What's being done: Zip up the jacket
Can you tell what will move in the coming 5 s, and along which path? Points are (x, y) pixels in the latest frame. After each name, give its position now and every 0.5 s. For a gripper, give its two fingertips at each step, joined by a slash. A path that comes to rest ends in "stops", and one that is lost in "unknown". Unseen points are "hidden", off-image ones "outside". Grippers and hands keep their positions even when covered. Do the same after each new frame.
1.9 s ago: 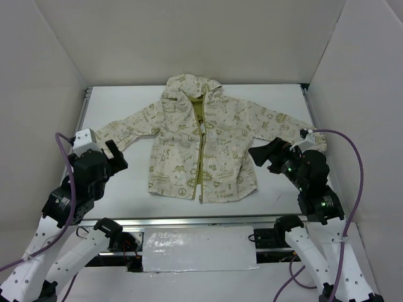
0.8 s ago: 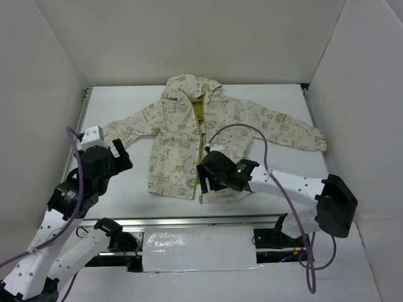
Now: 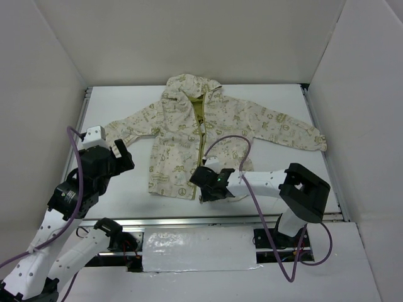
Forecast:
robot's left gripper: (106, 160)/(129, 154) (107, 160)/(130, 154) (107, 159)/(130, 154) (157, 169)/(171, 166) (191, 179)/(198, 177) (201, 181)/(204, 179) (203, 181)/(204, 180) (202, 184)/(206, 181) (203, 184)/(206, 181) (203, 179)/(206, 177) (204, 173)/(206, 174)
robot's right gripper: (207, 197)/(218, 194) (203, 198)/(215, 196) (205, 194)/(205, 194) (207, 191)/(207, 191) (208, 189)/(208, 189) (207, 186)/(207, 186) (208, 188)/(208, 188) (209, 188)/(209, 188) (208, 189)/(208, 189) stops

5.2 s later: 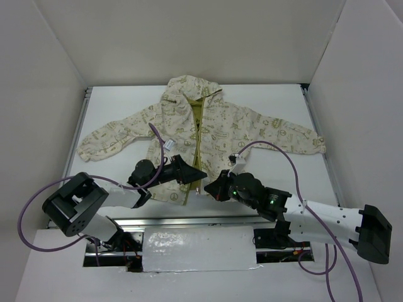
robot's left gripper: (204, 173)/(207, 174) (206, 176)/(207, 177) (208, 176)/(208, 176) (211, 169)/(211, 169) (210, 172)/(210, 172) (211, 172)/(211, 172) (211, 172)/(211, 172) (211, 171)/(211, 171) (211, 172)/(211, 172) (191, 159)/(204, 159) (172, 186)/(184, 187)
robot's right gripper: (205, 187)/(205, 187) (206, 187)/(206, 187) (204, 189)/(213, 187) (203, 191)/(210, 188) (203, 188)/(208, 185) (204, 187)/(206, 186) (204, 187)/(206, 186) (204, 185)/(205, 185) (206, 185)/(206, 185) (209, 186)/(209, 186) (213, 183)/(213, 183)

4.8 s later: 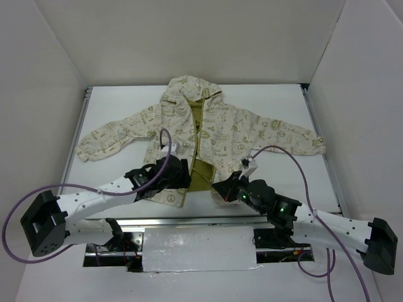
robot's left gripper: (175, 178)/(189, 179) (170, 195)/(183, 197) (171, 196)/(183, 198) (170, 196)/(182, 198) (173, 198)/(183, 199) (186, 195)/(186, 195) (192, 192)/(192, 192) (192, 179)/(192, 179) (188, 177)/(188, 177) (189, 171)/(189, 171) (190, 171)/(190, 171)
robot's right gripper: (213, 184)/(213, 184) (214, 185)/(214, 185) (214, 186)/(214, 186) (213, 187)/(213, 187) (213, 187)/(213, 187) (213, 188)/(213, 188) (213, 185)/(213, 185) (205, 185)/(205, 185) (202, 187)/(202, 187) stops

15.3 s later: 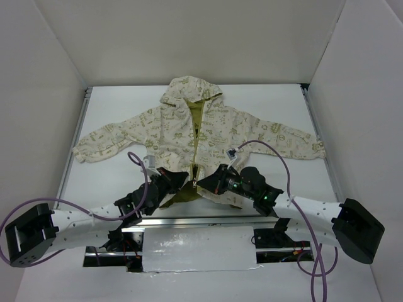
robot's left gripper: (187, 172)/(187, 172) (188, 171)/(188, 171) (189, 172)/(189, 172) (189, 172)/(189, 172) (195, 174)/(195, 174) (184, 208)/(184, 208) (187, 207)/(188, 207) (186, 200)/(194, 200) (183, 205)/(194, 207) (184, 208)/(194, 210) (188, 211)/(192, 211)
robot's right gripper: (197, 182)/(197, 182) (197, 184)/(197, 184) (197, 184)/(197, 184) (198, 181)/(198, 181) (211, 178)/(211, 178) (202, 187)/(202, 187) (199, 161)/(199, 161) (205, 156)/(205, 156) (209, 159)/(209, 159) stops

